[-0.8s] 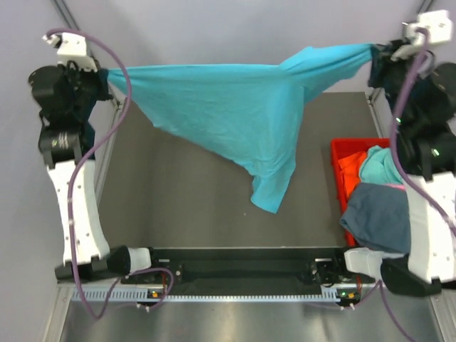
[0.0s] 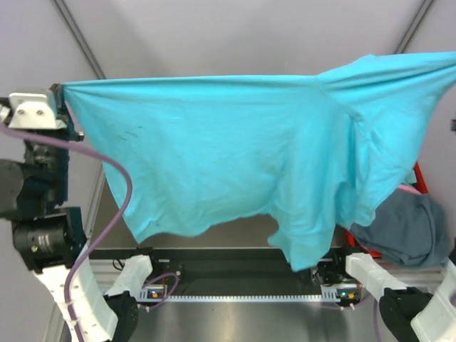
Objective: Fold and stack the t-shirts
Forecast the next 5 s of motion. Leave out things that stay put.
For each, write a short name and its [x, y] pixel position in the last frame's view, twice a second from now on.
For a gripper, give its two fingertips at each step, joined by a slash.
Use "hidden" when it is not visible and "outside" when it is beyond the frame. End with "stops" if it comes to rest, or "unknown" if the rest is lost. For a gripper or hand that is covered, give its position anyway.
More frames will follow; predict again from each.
turquoise t-shirt: [251, 146] [233, 174] [225, 154] [226, 131] [227, 103] [223, 91] [226, 98] [247, 81] [239, 116] [227, 119] [243, 86]
robot's left gripper: [60, 82]/[60, 82] [135, 127]/[135, 127] [138, 111]/[138, 111] [134, 99]/[134, 99] [114, 60]/[114, 60] [114, 54]/[114, 54] [131, 76]/[131, 76] [109, 64]/[109, 64] [96, 53]/[96, 53] [132, 71]/[132, 71] [123, 67]/[123, 67]
robot's right gripper: outside [329, 107]/[329, 107] [308, 91]/[309, 91] [317, 84]/[317, 84] [354, 29]/[354, 29] [340, 30]/[341, 29] [328, 54]/[329, 54] [382, 30]/[383, 30] [400, 26]/[400, 26] [332, 48]/[332, 48] [354, 41]/[354, 41]

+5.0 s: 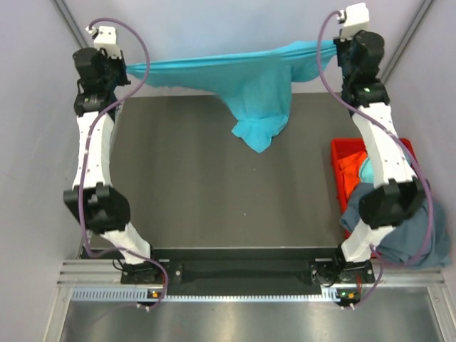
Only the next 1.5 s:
turquoise t-shirt: [244, 83] [236, 127] [232, 154] [232, 157]
robot's left gripper: [124, 66]/[124, 66] [137, 128]/[137, 128] [147, 159]/[147, 159] [142, 144]/[142, 144]
robot's right gripper: [351, 41]/[351, 41] [330, 120]/[330, 120] [303, 174]/[303, 174] [291, 173]/[298, 163]

